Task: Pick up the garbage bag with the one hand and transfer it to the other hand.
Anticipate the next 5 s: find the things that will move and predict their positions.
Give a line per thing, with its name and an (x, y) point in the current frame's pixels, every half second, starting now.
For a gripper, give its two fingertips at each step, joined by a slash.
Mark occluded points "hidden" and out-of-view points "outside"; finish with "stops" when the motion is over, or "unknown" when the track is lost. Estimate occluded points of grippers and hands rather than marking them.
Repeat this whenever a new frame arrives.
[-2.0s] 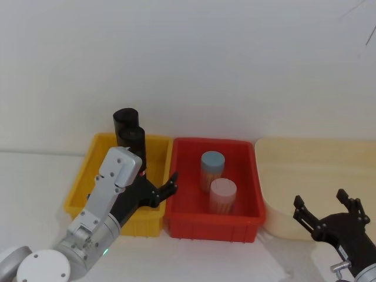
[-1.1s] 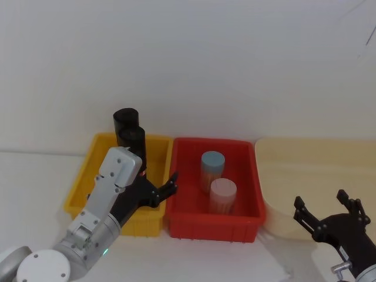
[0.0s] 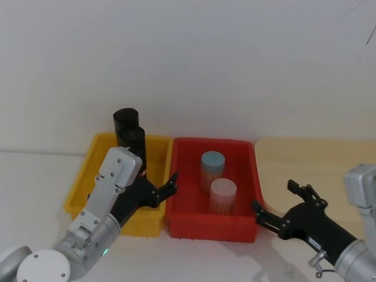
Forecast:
pink-lidded toothpick jar: (222, 199) (222, 199) (222, 199) (222, 199) (222, 199) (223, 198) (225, 190) (245, 157) (286, 138) (293, 182) (299, 174)
robot's right gripper: (252, 203)/(287, 183) (231, 201)/(263, 177) (214, 204)/(243, 177) (208, 198)/(235, 172) (206, 197)/(233, 172) (207, 195)/(226, 177) (208, 191)/(226, 175) (231, 148)/(252, 133) (272, 129)/(295, 116) (281, 148)/(308, 131) (282, 155)/(313, 135)

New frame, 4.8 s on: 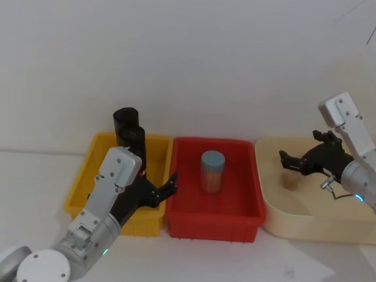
black garbage bag roll: (134, 164) (134, 164) (134, 164) (134, 164) (134, 164) (134, 164) (135, 164) (136, 162) (139, 145) (143, 118) (168, 109)
robot's left gripper: (143, 150)/(177, 172) (143, 147)/(178, 169) (133, 158)/(171, 176) (109, 161)/(148, 177) (102, 154)/(138, 171) (111, 145)/(143, 162) (126, 140)/(153, 156) (136, 141)/(152, 151) (131, 129)/(147, 138) (137, 94)/(154, 103) (175, 81)/(191, 90)

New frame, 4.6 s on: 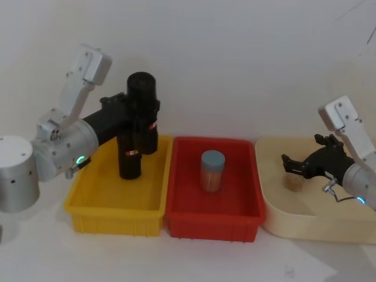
black garbage bag roll: (143, 113) (174, 109) (205, 104) (225, 102) (229, 102) (229, 102) (229, 103) (228, 100) (229, 99) (240, 101) (271, 110)
robot's left gripper: (142, 90)/(159, 100) (186, 80)/(201, 90) (219, 80)/(233, 90) (229, 80)/(243, 90) (232, 80)/(246, 90) (233, 80)/(246, 90) (233, 80)/(247, 90) (233, 80)/(247, 90) (232, 79)/(249, 91) (227, 76)/(253, 95) (227, 76)/(253, 95)
robot's right gripper: (284, 158)/(314, 138) (284, 158)/(314, 138) (283, 158)/(313, 138) (260, 153)/(290, 132) (229, 143)/(257, 123) (210, 141)/(237, 122) (204, 129)/(232, 114) (207, 119)/(228, 109) (210, 115)/(224, 109) (219, 118)/(233, 112) (253, 126)/(267, 121)

